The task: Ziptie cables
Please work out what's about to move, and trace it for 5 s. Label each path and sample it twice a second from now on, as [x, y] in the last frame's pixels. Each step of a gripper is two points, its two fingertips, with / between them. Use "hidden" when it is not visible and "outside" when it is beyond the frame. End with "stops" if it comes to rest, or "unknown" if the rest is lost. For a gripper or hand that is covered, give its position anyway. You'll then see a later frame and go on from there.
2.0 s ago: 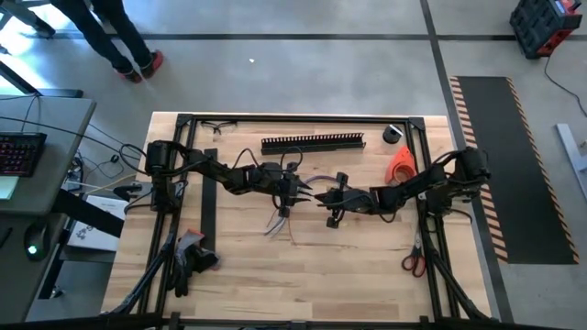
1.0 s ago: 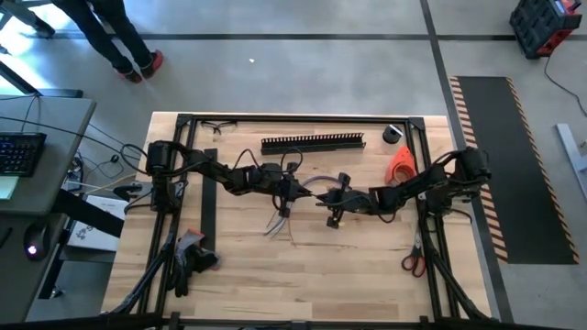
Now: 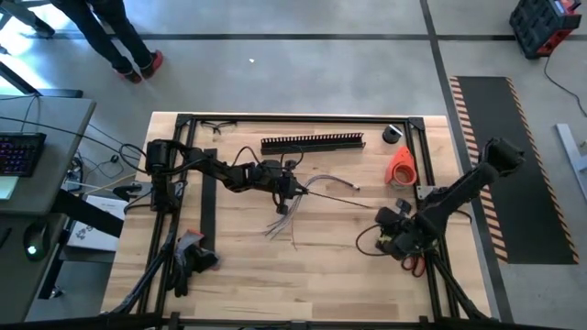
robot's right gripper: [378, 224]/[378, 224] [340, 215]/[342, 209] [313, 199]/[314, 190] [309, 198]/[310, 196] [328, 208]/[328, 208] [333, 207]/[335, 202] [312, 205]/[313, 196] [309, 200]/[310, 198] [319, 205]/[319, 205] [317, 208]/[318, 206] [312, 206]/[314, 194]

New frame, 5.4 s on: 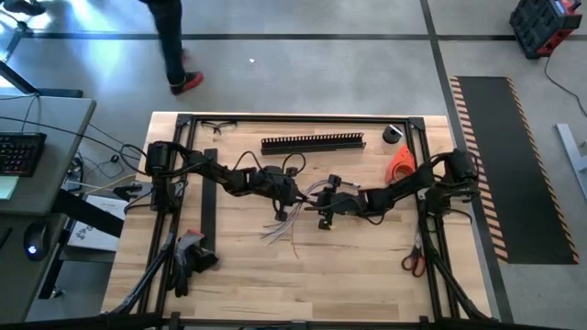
bundle of grey and purple cables: [303, 194] [303, 194] [303, 194] [304, 194] [304, 194] [305, 196] [306, 197] [310, 200] stops
black zip tie: [338, 209] [338, 213] [336, 215] [336, 215] [336, 215] [336, 216] [337, 216] [340, 216] [341, 219] [342, 221] [342, 225]
robot's right gripper: [309, 202]/[311, 196] [308, 203]/[309, 199] [309, 206]/[311, 201] [309, 203]/[310, 198] [309, 201]/[309, 201] [310, 200]/[310, 200] [310, 200]/[310, 200] [315, 203]/[315, 203] [314, 205]/[314, 205] stops

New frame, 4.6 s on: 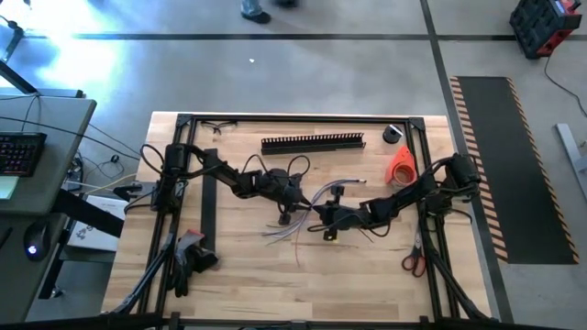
robot's right gripper: [314, 207]/[314, 207] [315, 211]/[315, 211] [315, 216]/[317, 211] [315, 216]/[316, 213] [316, 216]/[317, 212] [315, 214]/[316, 209] [314, 212]/[314, 212] [317, 213]/[317, 213] [317, 214]/[317, 214] [326, 219]/[326, 219] [329, 221]/[331, 213]

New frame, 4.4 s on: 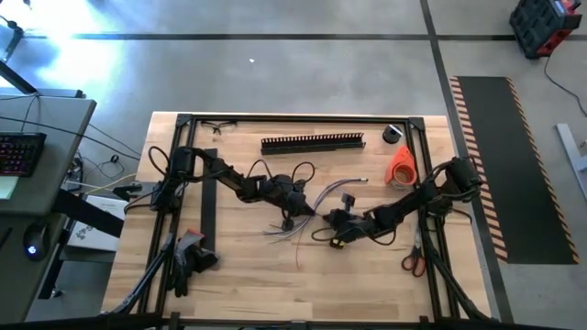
robot's right gripper: [325, 219]/[325, 219] [333, 219]/[334, 215] [315, 219]/[316, 210] [315, 216]/[315, 215] [316, 218]/[317, 218] [325, 220]/[325, 220] [324, 222]/[325, 211] [317, 220]/[318, 214] stops

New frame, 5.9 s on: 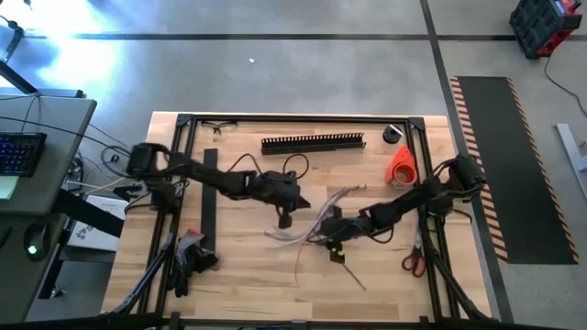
black zip tie: [336, 258] [337, 257] [338, 256] [338, 255] [338, 255] [338, 255] [338, 255] [338, 255] [338, 255] [337, 250] [333, 247]
black slotted cable duct: [313, 143] [313, 143] [313, 143] [313, 146] [314, 153] [314, 160] [310, 177] [309, 187] stops
robot's left gripper: [310, 207]/[310, 207] [302, 222]/[302, 223] [296, 209]/[297, 211] [296, 146]/[301, 156] [286, 147]/[289, 156] [290, 169]/[290, 169] [284, 198]/[284, 198] [280, 198]/[281, 199] [287, 193]/[287, 202] [299, 217]/[299, 227] [302, 224]/[303, 236]
robot's right gripper: [316, 241]/[317, 233] [316, 237]/[319, 225] [323, 241]/[326, 229] [309, 233]/[311, 220] [305, 245]/[304, 232] [312, 248]/[311, 235] [351, 224]/[351, 211] [362, 205]/[366, 197] [363, 196]/[367, 190] [360, 205]/[362, 201] [360, 214]/[360, 214]

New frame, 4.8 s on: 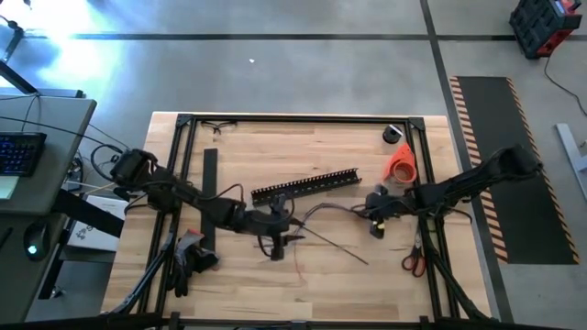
bundle of grey and purple cables: [311, 214] [316, 215] [320, 220] [323, 226] [312, 198] [307, 180] [308, 180] [311, 180] [312, 185] [312, 186] [312, 191]
black zip tie: [334, 244] [331, 251] [333, 258] [334, 262] [296, 238] [281, 228] [289, 225] [293, 225] [311, 215] stops
robot's left gripper: [305, 226]/[304, 237] [300, 222]/[304, 237] [297, 226]/[301, 240] [302, 236]/[303, 237] [275, 207]/[275, 207] [261, 194]/[261, 194] [261, 196]/[261, 199] [272, 194]/[273, 203] [273, 195]/[275, 204] [271, 200]/[273, 208] [248, 180]/[253, 187]
robot's right gripper: [359, 214]/[359, 214] [364, 212]/[364, 212] [365, 220]/[365, 220] [374, 221]/[374, 221] [365, 196]/[365, 196] [348, 176]/[348, 176] [350, 175]/[350, 175] [354, 173]/[354, 173] [360, 175]/[361, 169] [346, 184]/[347, 172] [352, 203]/[353, 192]

